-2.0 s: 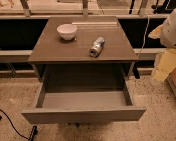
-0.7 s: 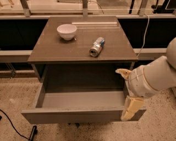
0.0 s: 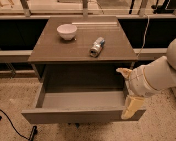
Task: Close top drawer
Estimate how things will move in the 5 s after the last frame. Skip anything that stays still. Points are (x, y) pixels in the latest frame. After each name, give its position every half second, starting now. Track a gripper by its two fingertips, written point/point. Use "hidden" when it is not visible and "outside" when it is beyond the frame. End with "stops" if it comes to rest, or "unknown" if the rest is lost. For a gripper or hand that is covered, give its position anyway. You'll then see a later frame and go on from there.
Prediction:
grey top drawer: (84, 93) (84, 93) (84, 93) (84, 93) (84, 93) (84, 89) (84, 83) (84, 83) (84, 80) stops
robot gripper: (117, 70)/(123, 118) (114, 73)/(120, 118) (111, 77)/(118, 118) (109, 82)/(115, 117) (107, 91)/(112, 114) (106, 94)/(109, 109) (105, 92)/(106, 99) (102, 84)/(105, 98) (100, 73)/(104, 94) (102, 67)/(108, 98) (103, 73)/(108, 100)

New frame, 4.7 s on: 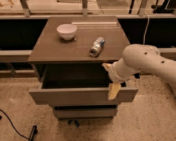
grey top drawer: (84, 80) (84, 80) (84, 80) (84, 80) (84, 80) (84, 80) (84, 80) (84, 80) (84, 79) (84, 76) (84, 74)
robot gripper: (102, 65)/(110, 99) (103, 78)/(107, 100) (104, 91)/(105, 100) (104, 95)/(105, 97) (101, 98)/(102, 100) (91, 105)/(91, 108) (84, 106)/(85, 109) (79, 105)/(80, 107) (77, 101)/(77, 103) (76, 98)/(76, 100) (76, 95)/(76, 97)

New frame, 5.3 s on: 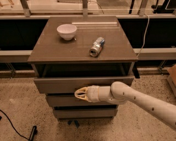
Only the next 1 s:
robot gripper: (75, 93)/(75, 95) (71, 89)/(71, 91) (70, 87)/(70, 89)

